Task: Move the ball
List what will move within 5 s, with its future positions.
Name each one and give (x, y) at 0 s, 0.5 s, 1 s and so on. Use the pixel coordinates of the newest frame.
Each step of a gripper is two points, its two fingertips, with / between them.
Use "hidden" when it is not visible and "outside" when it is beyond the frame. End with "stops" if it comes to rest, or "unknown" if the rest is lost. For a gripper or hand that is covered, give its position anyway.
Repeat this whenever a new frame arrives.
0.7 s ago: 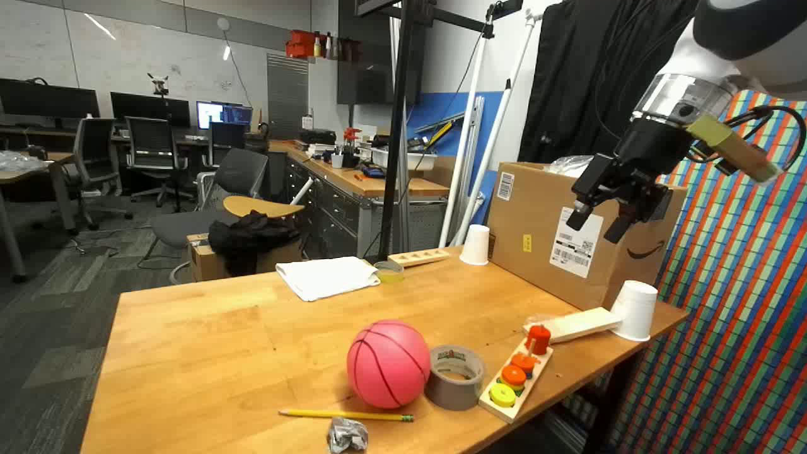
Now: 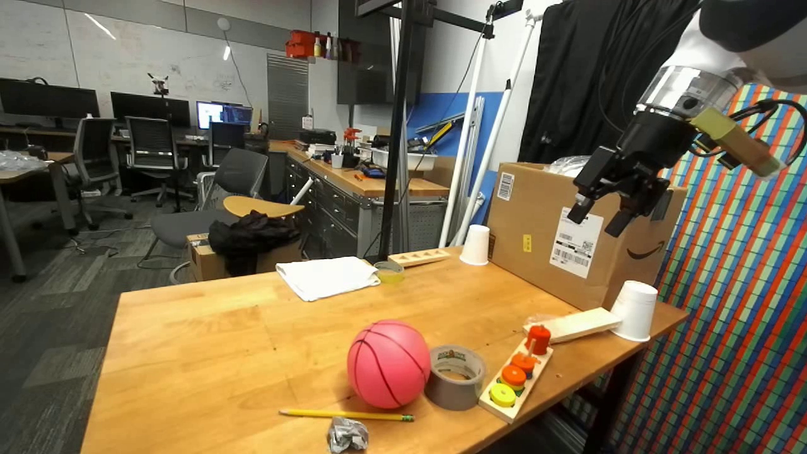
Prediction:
pink basketball: (388, 363) (388, 363) (388, 363) (388, 363) (388, 363) (388, 363) (397, 355) (417, 334) (428, 312) (426, 290) (403, 276)
gray duct tape roll: (454, 377) (454, 377) (454, 377) (454, 377) (454, 377) (454, 377) (460, 376) (477, 374) (484, 373) stops
gripper: (610, 234)/(576, 223) (588, 219)/(554, 211) (525, 220)/(490, 217) (460, 244)/(416, 253) (383, 320)/(319, 339) (315, 410)/(232, 442) (290, 431)/outside (382, 367)/(351, 394) (443, 223)/(426, 244) (473, 168)/(451, 179) (428, 185)/(400, 183)

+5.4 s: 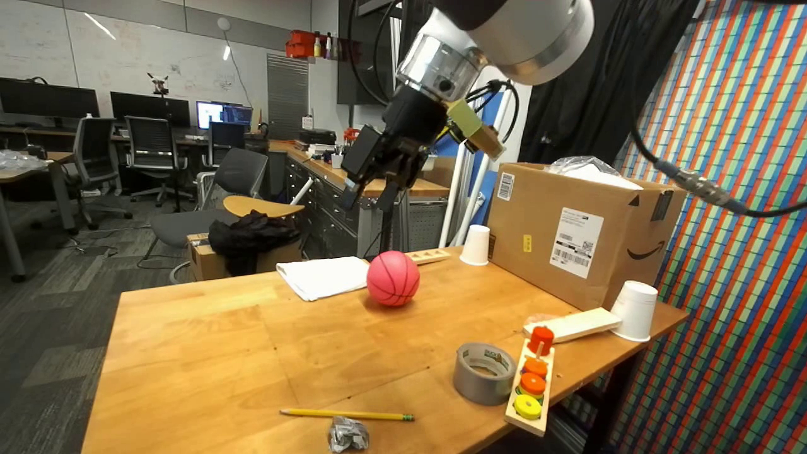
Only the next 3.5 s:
pink basketball: (392, 279) (383, 279) (373, 280) (376, 276) (379, 273) (395, 270) (464, 270) (520, 270)
gripper: (381, 209)/(348, 209) (344, 235)/(308, 236) (311, 259)/(271, 259) (314, 273)/(276, 274) (328, 272)/(292, 272) (385, 258)/(353, 260) (477, 200)/(448, 207) (487, 154)/(458, 163)

